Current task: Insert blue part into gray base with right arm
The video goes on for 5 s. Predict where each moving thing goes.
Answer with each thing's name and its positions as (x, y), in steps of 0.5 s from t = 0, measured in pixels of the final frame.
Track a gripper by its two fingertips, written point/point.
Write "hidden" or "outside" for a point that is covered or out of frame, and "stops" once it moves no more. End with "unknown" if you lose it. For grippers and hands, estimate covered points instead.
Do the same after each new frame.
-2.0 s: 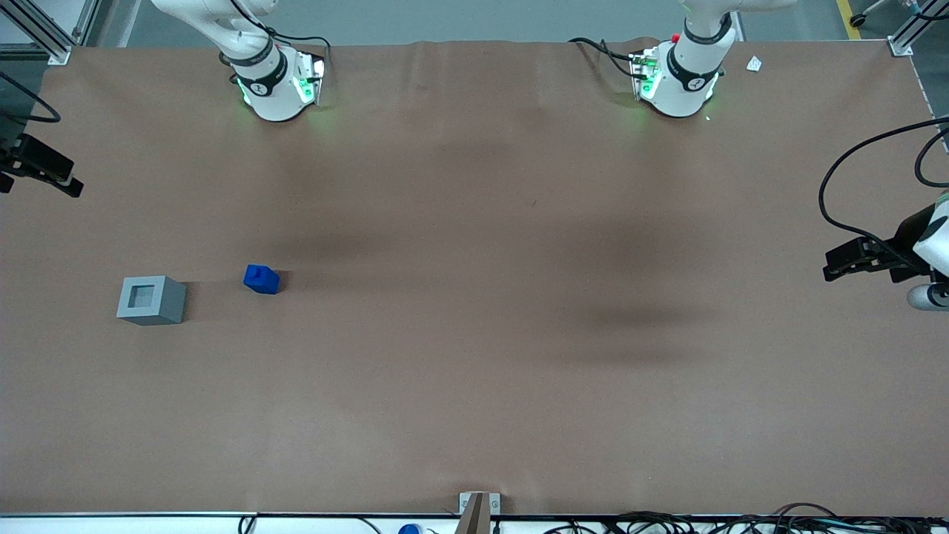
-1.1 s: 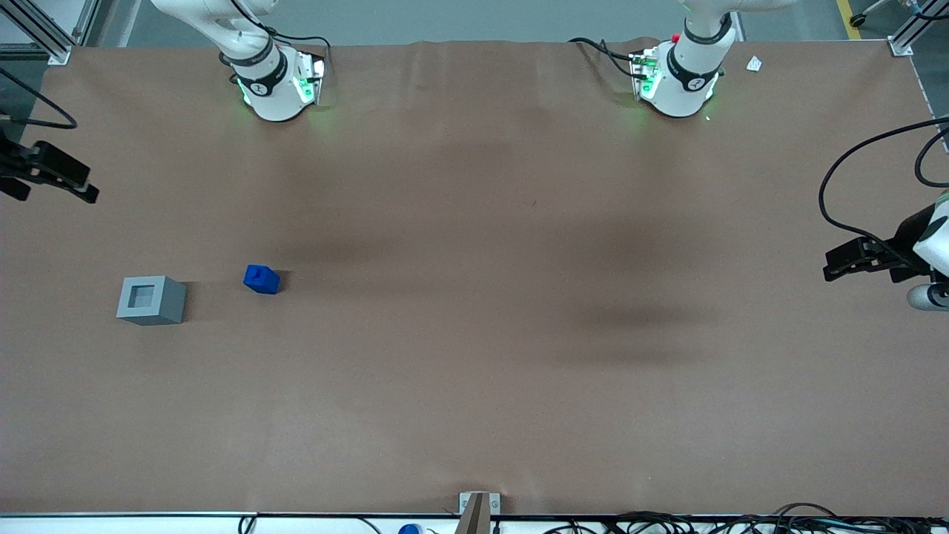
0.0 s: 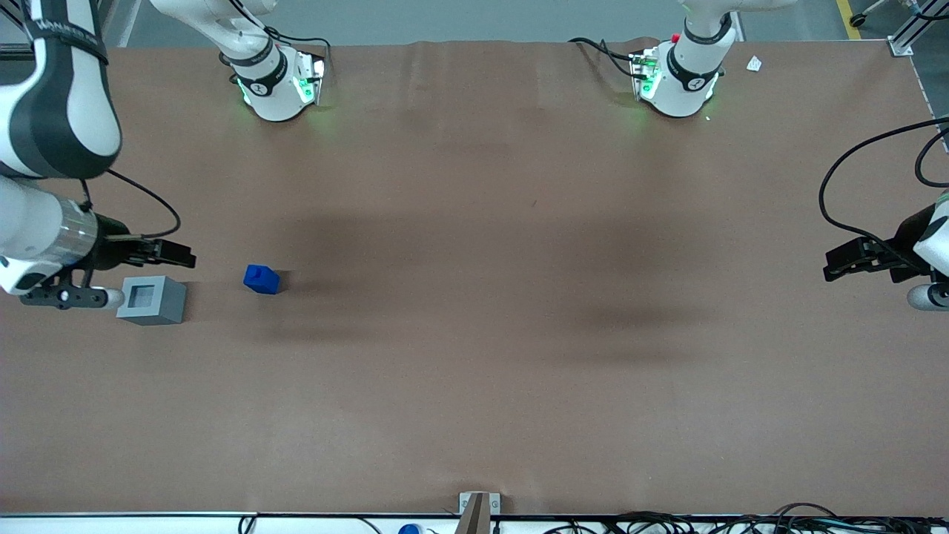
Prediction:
blue block part: (262, 279) (262, 279) (262, 279) (262, 279) (262, 279) (262, 279) (260, 279) (255, 280) (211, 296) (144, 303) (114, 303)
gripper: (145, 261)/(192, 262) (186, 283)/(228, 286) (212, 285)/(251, 287) (232, 282)/(269, 285) (242, 279)/(278, 282) (245, 277)/(277, 280) (251, 278)/(270, 280) (245, 277)/(265, 279) (198, 294)/(219, 296) (126, 303)/(151, 303) (97, 301)/(121, 300)

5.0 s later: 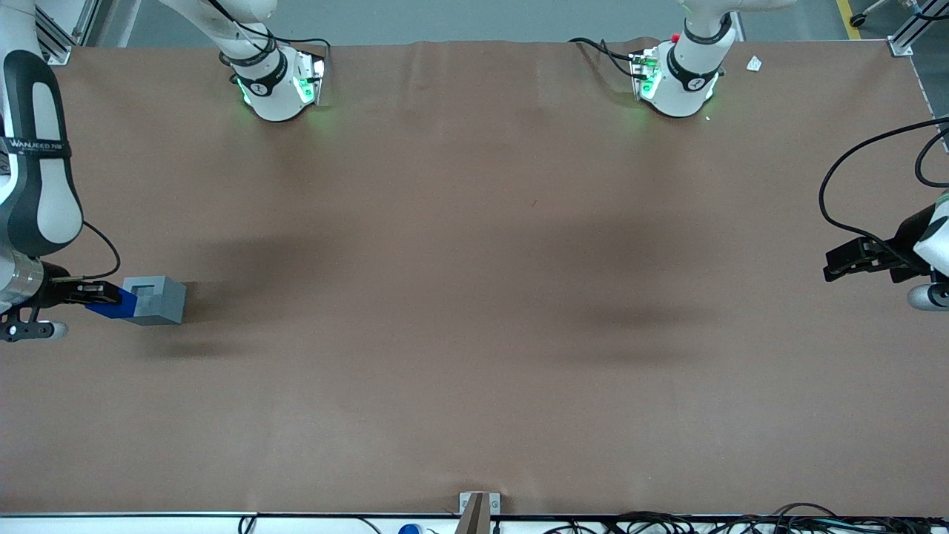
blue block part: (113, 303) (116, 294) (117, 289) (124, 290) (129, 292) stops
gripper: (97, 301)/(121, 300) (98, 288)/(121, 287) (103, 289)/(125, 288) (107, 290)/(129, 290) (111, 292)/(133, 291) (114, 293)/(135, 293) (114, 293)/(136, 293) (115, 294)/(136, 294) (116, 296)/(137, 296) (114, 297)/(139, 296) (103, 302)/(135, 302)

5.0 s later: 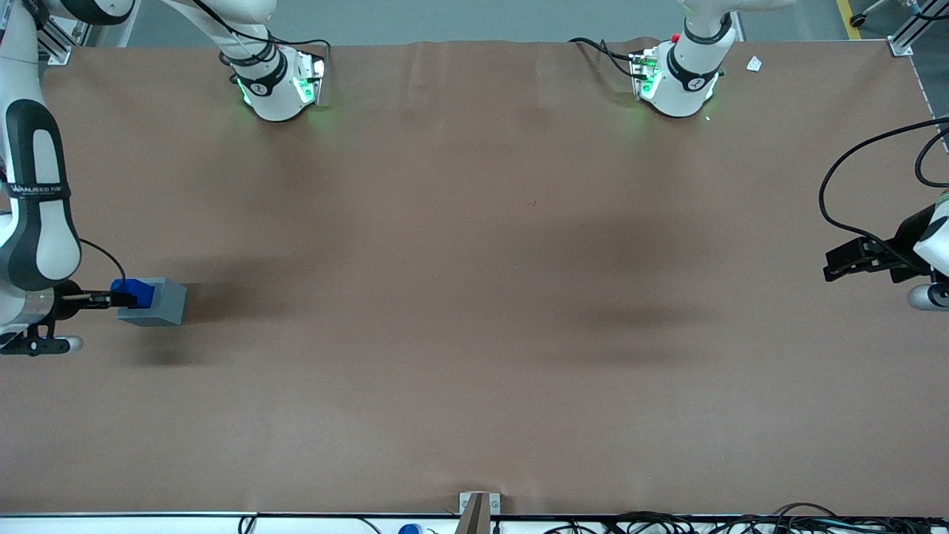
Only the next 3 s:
gripper: (105, 301)/(136, 301) (61, 306)/(106, 306) (24, 296)/(78, 293) (17, 262)/(76, 259) (25, 240)/(86, 238) (17, 215)/(74, 216) (12, 204)/(72, 205)

